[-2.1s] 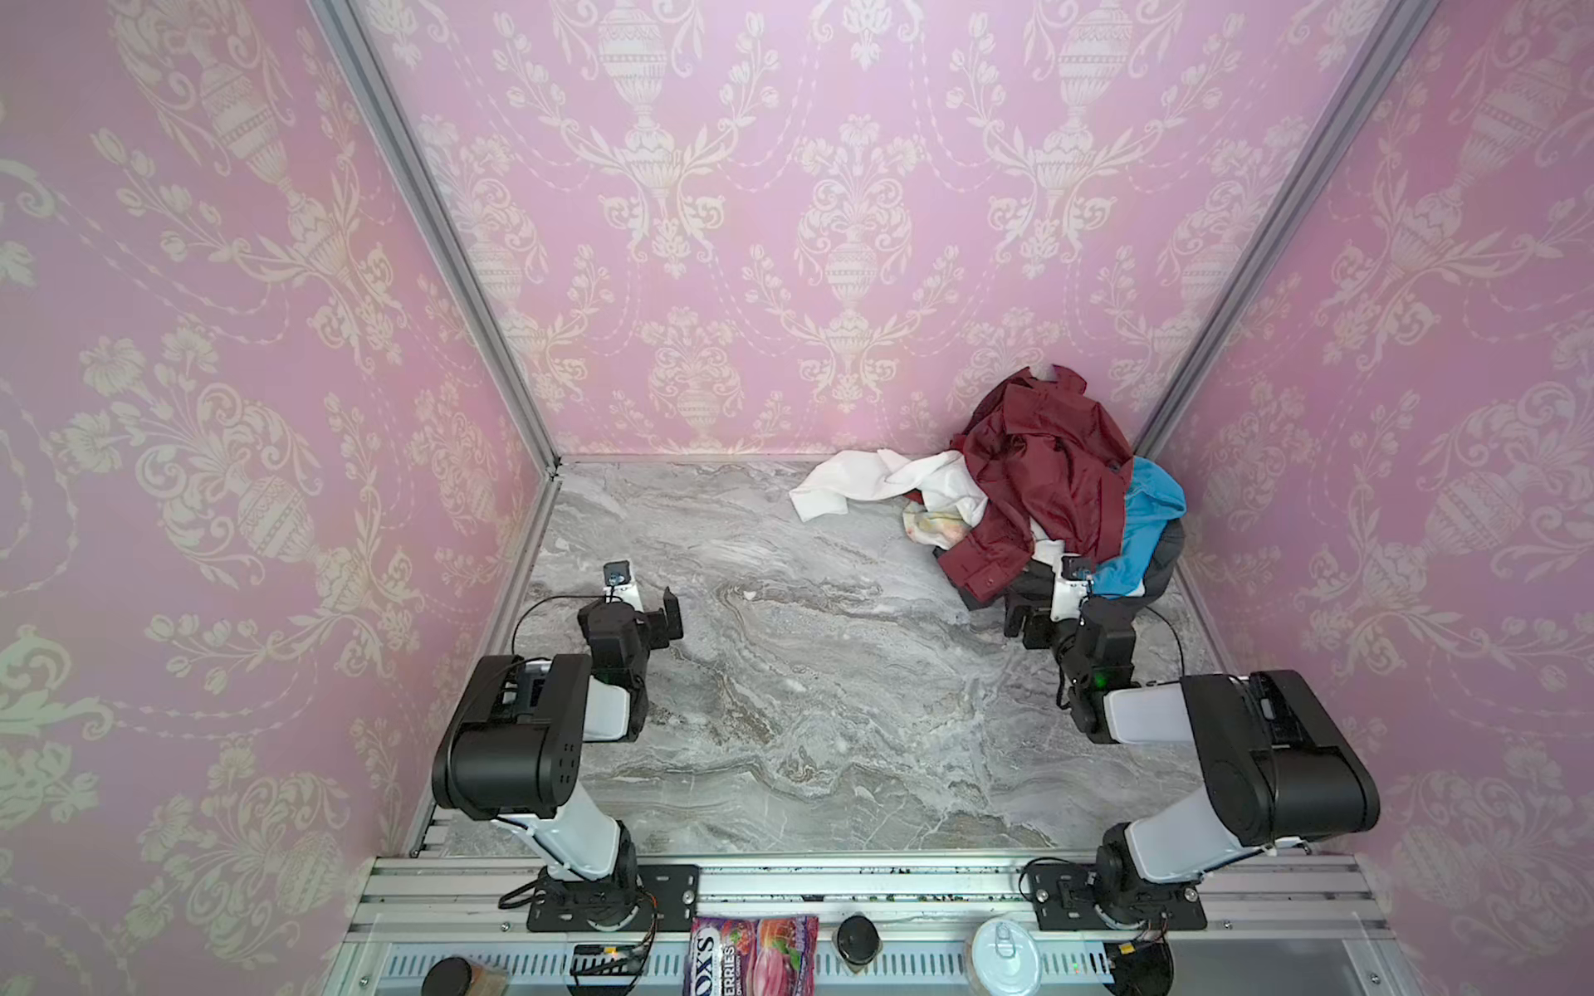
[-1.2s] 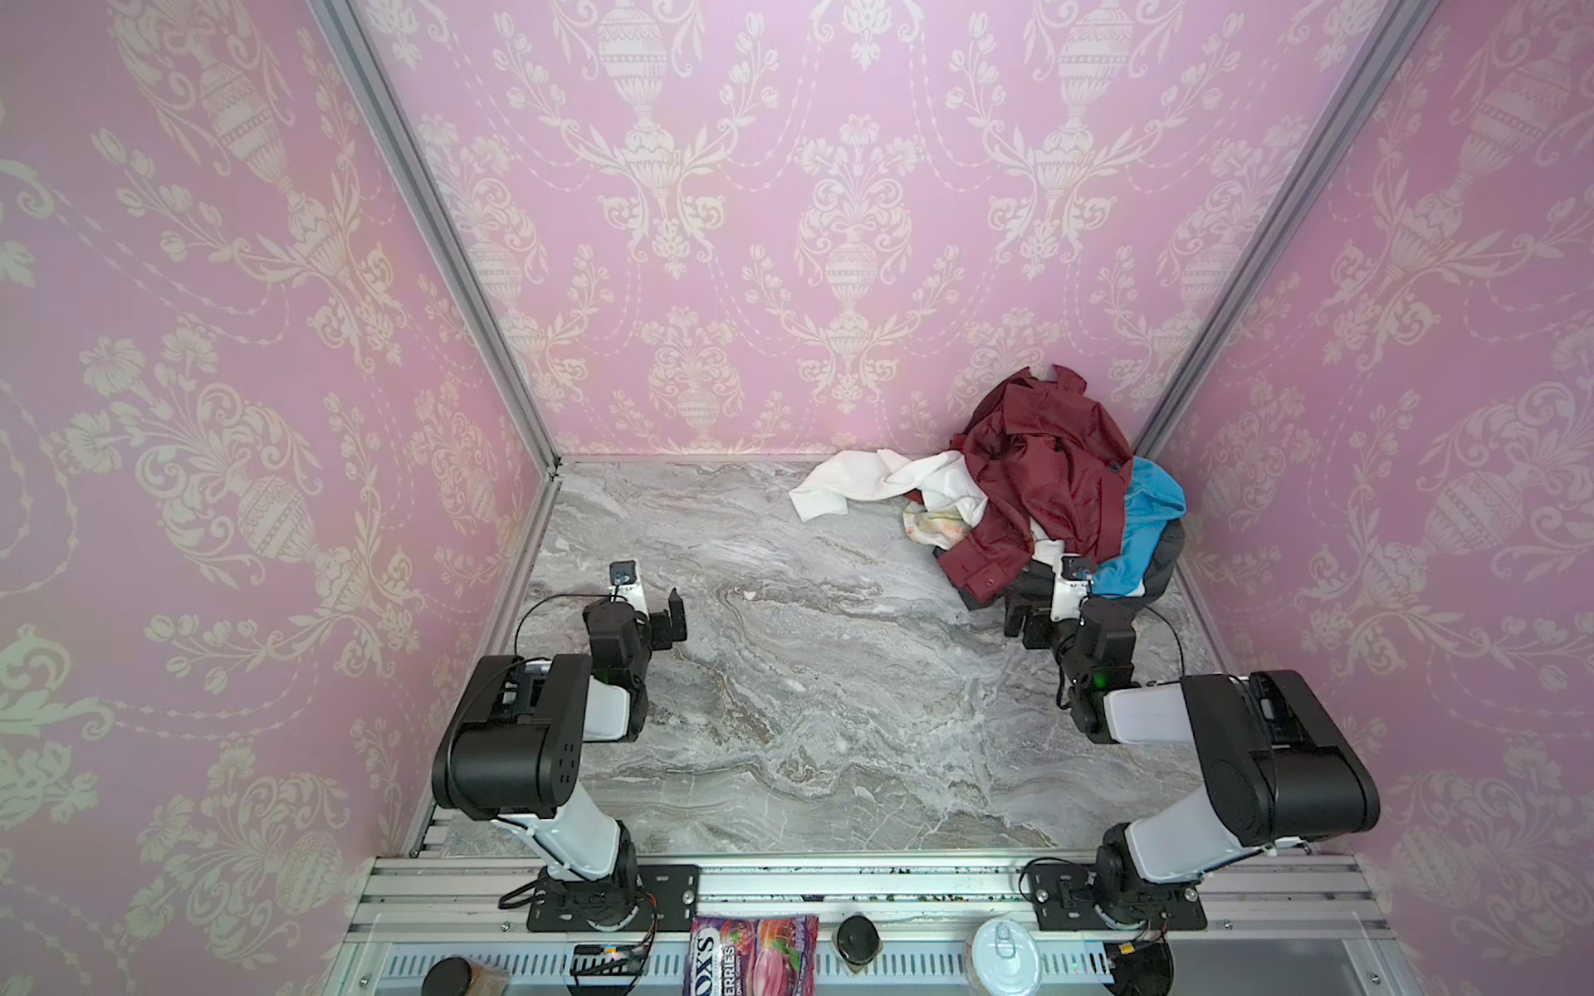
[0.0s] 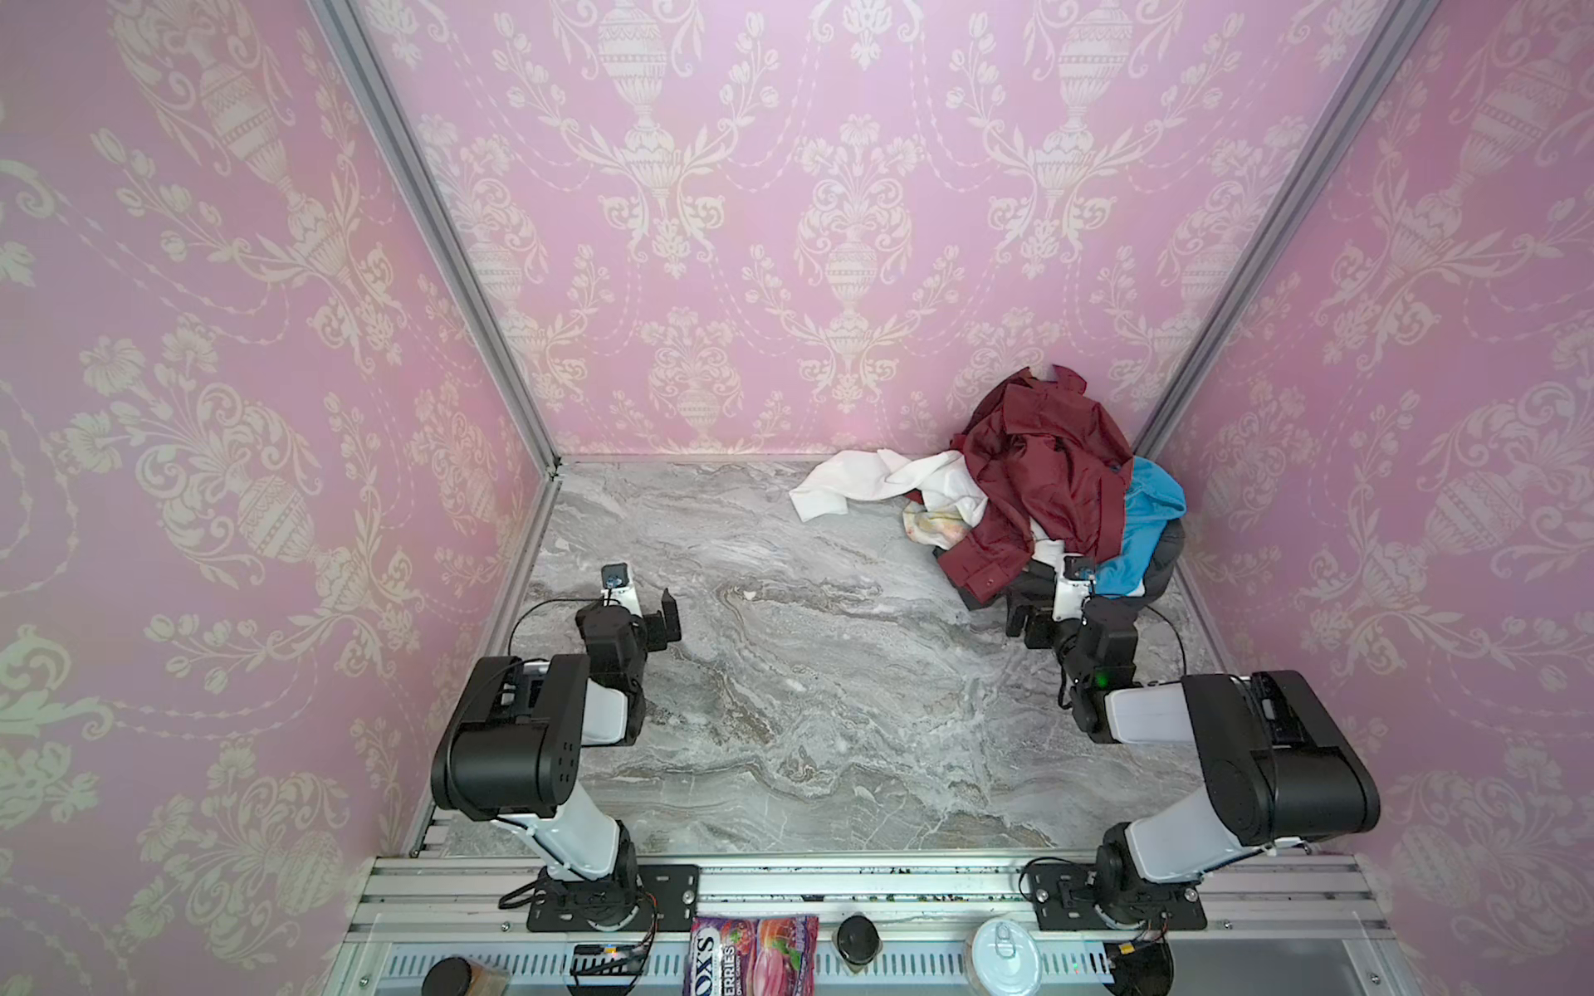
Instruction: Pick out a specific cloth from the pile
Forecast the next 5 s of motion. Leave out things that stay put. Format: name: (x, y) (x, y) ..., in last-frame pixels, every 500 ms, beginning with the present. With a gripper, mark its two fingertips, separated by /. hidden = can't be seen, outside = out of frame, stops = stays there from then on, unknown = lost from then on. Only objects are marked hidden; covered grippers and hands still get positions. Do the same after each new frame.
robot's left gripper: (606, 600)/(666, 593) (602, 603)/(663, 594) (597, 600)/(659, 591) (585, 544)/(649, 531) (692, 517)/(756, 526) (805, 564)/(859, 600) (857, 605)/(906, 654) (874, 624)/(920, 677) stops
robot's right gripper: (1009, 590)/(1068, 589) (1009, 590)/(1068, 589) (1005, 591)/(1063, 589) (1001, 585)/(1064, 580) (1019, 525)/(1087, 531) (1041, 523)/(1100, 545) (1102, 561)/(1149, 602) (1135, 546)/(1161, 585) (1129, 533)/(1148, 564) (1133, 546)/(1148, 571) (1137, 547)/(1140, 553)

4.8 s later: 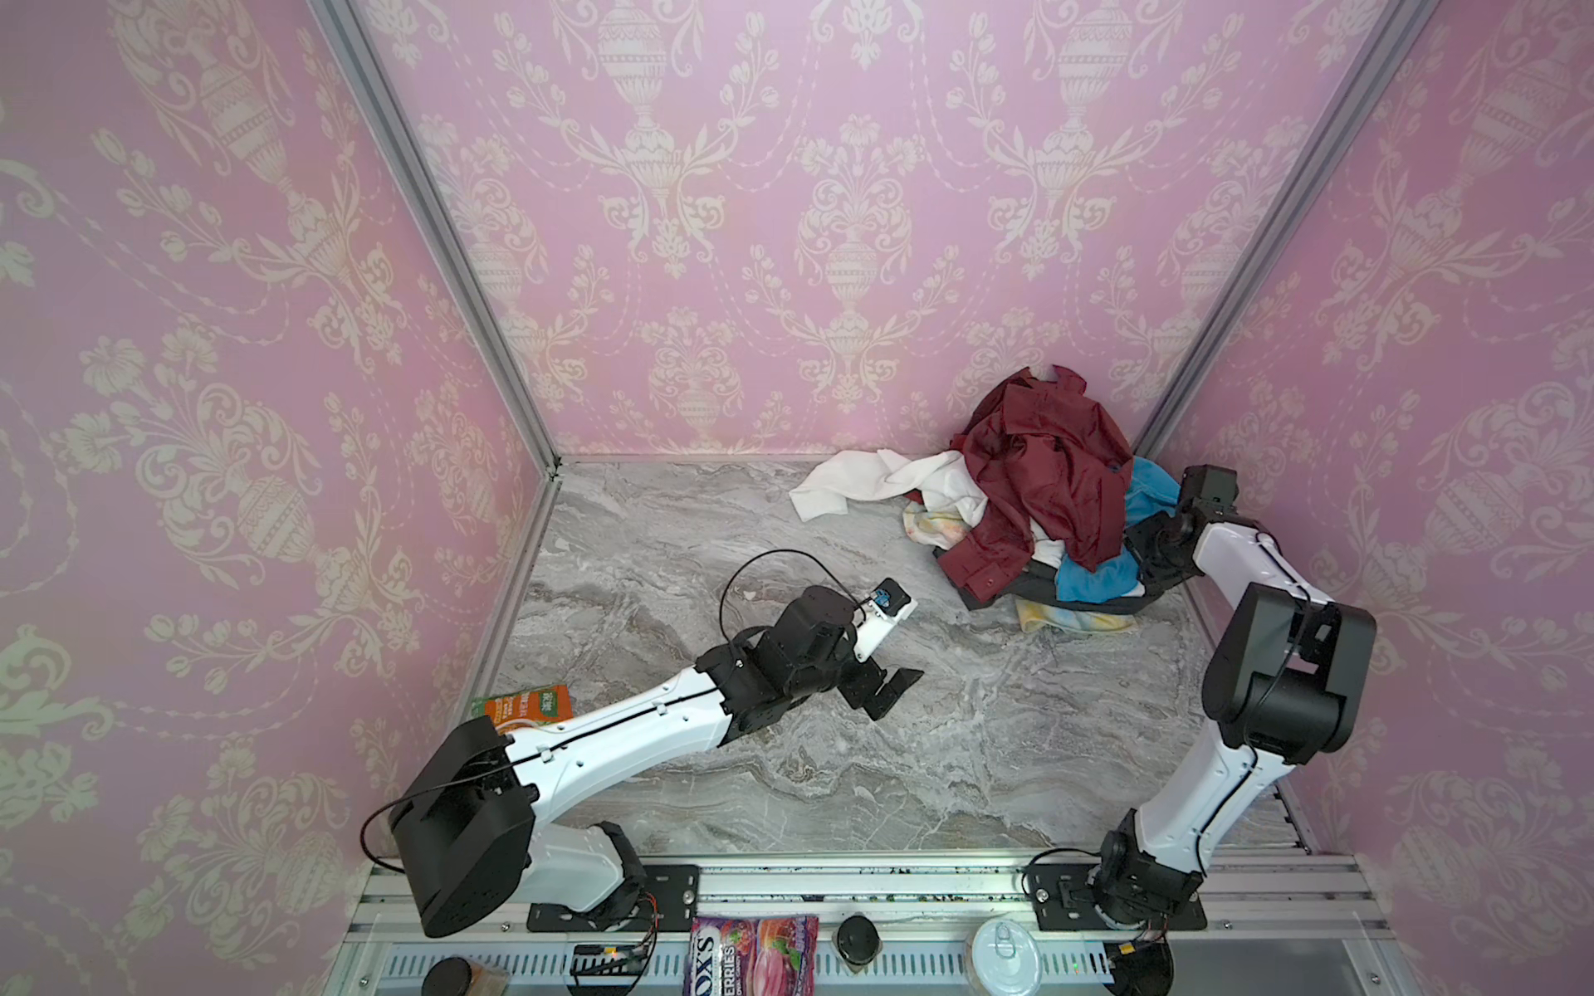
blue cloth: (1128, 535) (1139, 528) (1153, 512) (1167, 498) (1172, 470) (1134, 433) (1095, 456) (1078, 477) (1070, 495) (1052, 497) (984, 492)
robot's left gripper: (875, 621)/(920, 676) (875, 621)/(919, 678) (871, 620)/(916, 676) (871, 611)/(918, 667) (888, 593)/(939, 644) (937, 532)/(991, 582) (977, 483)/(1035, 529) (1024, 457)/(1083, 500) (1067, 480)/(1070, 482) (1057, 460)/(1060, 462) (994, 432)/(997, 433)
robot's right gripper: (1133, 547)/(1144, 564) (1141, 543)/(1141, 544) (1194, 465)/(1195, 466) (1203, 425)/(1204, 427) (1231, 358)/(1232, 360) (1221, 285)/(1222, 287) (1160, 314)/(1161, 315) (1111, 347)/(1112, 348) (1088, 371)/(1089, 372) (1090, 401)/(1110, 409) (1035, 438)/(1092, 449)

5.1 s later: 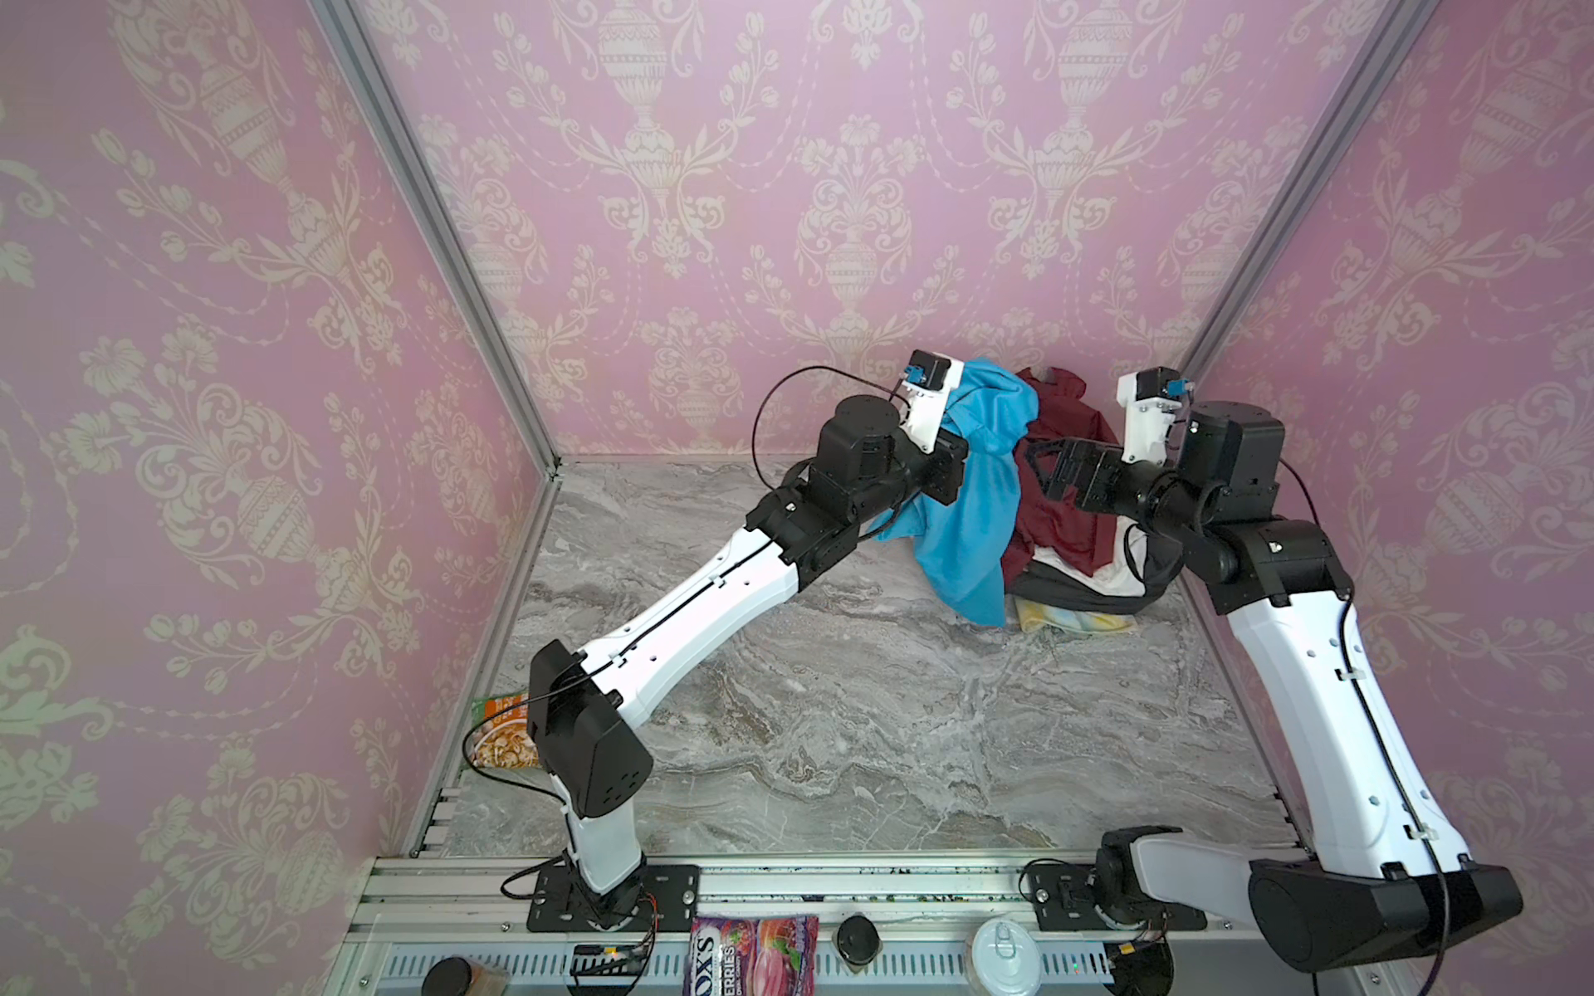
blue cloth: (966, 491) (839, 443) (725, 461) (661, 477) (632, 507) (652, 568) (665, 605) (665, 593) (640, 570) stops
robot's left gripper: (972, 424)/(975, 426) (827, 380)/(830, 381) (702, 396)/(705, 396) (616, 407)/(619, 407) (594, 444)/(597, 444) (630, 520)/(633, 519) (662, 586)/(664, 585) (664, 584)/(666, 583) (635, 566)/(638, 565) (609, 573)/(649, 557) (583, 531)/(641, 509)
robot's right gripper: (1028, 450)/(1088, 459) (976, 500)/(1033, 493) (884, 572)/(935, 539) (851, 594)/(902, 550) (866, 599)/(918, 557) (890, 608)/(947, 570) (894, 611)/(951, 577) (882, 619)/(935, 582) (871, 625)/(923, 587) (861, 619)/(913, 580) (859, 602)/(913, 564)

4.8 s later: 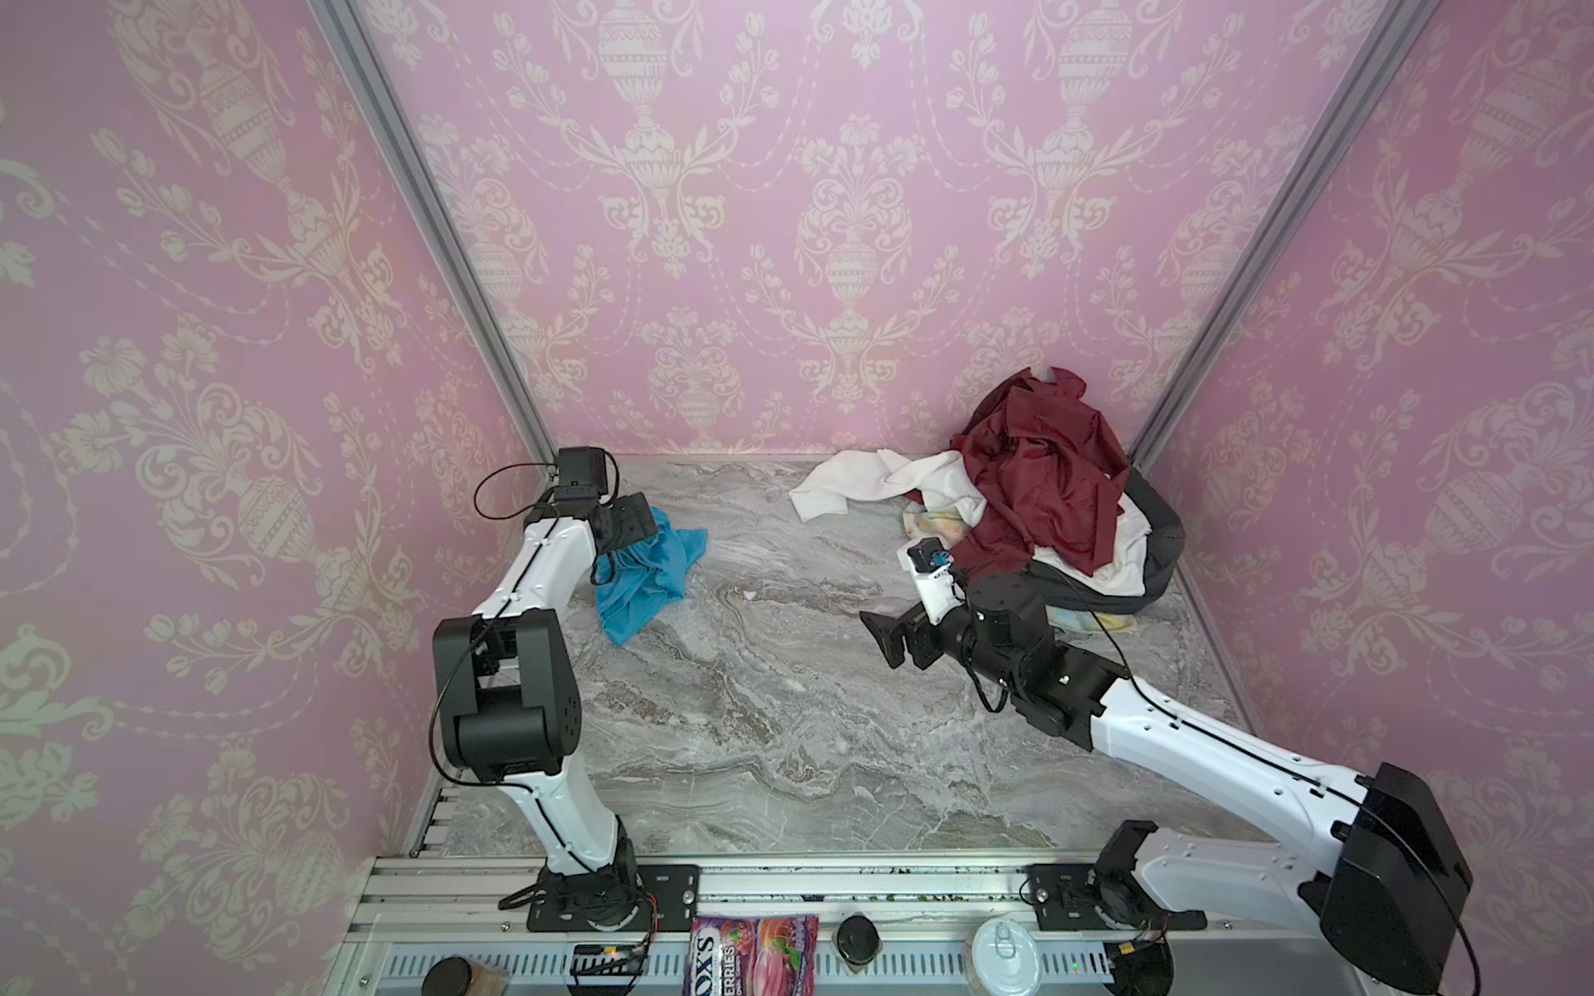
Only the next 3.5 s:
robot's left gripper: (589, 542)/(643, 521) (572, 529)/(636, 508) (558, 546)/(628, 527) (574, 596)/(640, 580) (593, 609)/(653, 596) stops
robot's right gripper: (861, 614)/(913, 576) (862, 577)/(916, 538) (964, 564)/(1032, 532) (1012, 586)/(1080, 579) (1036, 589)/(1100, 594) (1026, 596)/(1087, 601) (1017, 586)/(1076, 589) (1007, 590)/(1066, 589)

